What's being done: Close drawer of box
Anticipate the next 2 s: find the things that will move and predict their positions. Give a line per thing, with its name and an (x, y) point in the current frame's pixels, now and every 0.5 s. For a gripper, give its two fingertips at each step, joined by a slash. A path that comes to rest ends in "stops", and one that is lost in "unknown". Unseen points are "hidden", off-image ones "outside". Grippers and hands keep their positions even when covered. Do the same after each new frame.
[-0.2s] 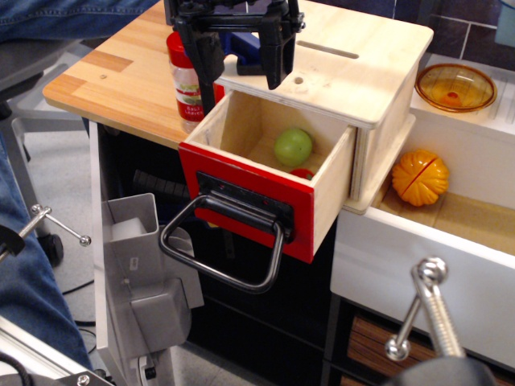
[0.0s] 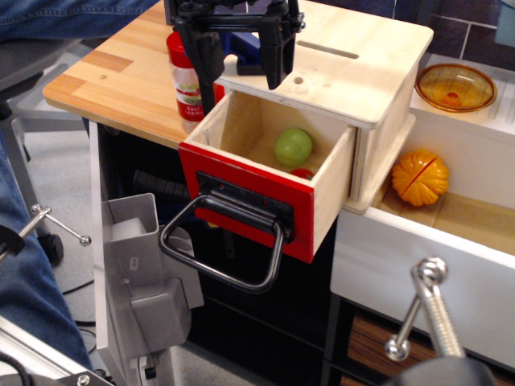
red-fronted wooden drawer: (262, 182) (262, 182) (262, 182) (266, 174) (276, 158)
green ball: (293, 147) (293, 147) (293, 147) (296, 142) (307, 130)
black robot gripper: (209, 83)/(274, 88) (169, 149)/(233, 161) (148, 219)/(214, 240) (177, 197)/(240, 218) (202, 171)/(262, 191)

